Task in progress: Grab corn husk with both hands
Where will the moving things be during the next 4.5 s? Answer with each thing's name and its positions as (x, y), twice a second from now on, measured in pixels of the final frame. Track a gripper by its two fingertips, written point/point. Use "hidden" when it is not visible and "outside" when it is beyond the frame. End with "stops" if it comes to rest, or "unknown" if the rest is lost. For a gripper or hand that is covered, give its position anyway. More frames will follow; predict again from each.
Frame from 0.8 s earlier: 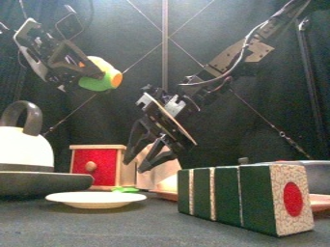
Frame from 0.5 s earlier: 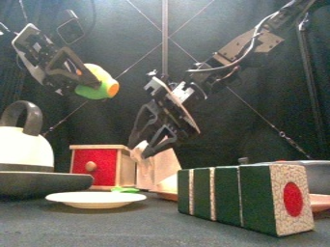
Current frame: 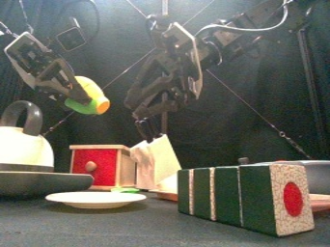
toy corn with green husk: (87, 96) (75, 90) (71, 85) (71, 80) (72, 78) (71, 78) (73, 82) (73, 84) (75, 81) (76, 79)
left gripper: (89, 103)/(88, 94) (72, 100)/(77, 90) (67, 94)/(74, 86) (67, 89)/(74, 81) (68, 86)/(75, 78) (68, 86)/(74, 78) (71, 90)/(76, 81) (71, 92)/(76, 84) (73, 89)/(78, 81) (75, 87)/(79, 78)
right gripper: (126, 106)/(134, 117) (122, 73)/(133, 85) (112, 54)/(124, 70) (95, 46)/(108, 65) (71, 55)/(85, 71) (66, 61)/(83, 73) (58, 54)/(86, 75) (60, 57)/(87, 80) (67, 66)/(93, 86) (73, 74)/(97, 91)

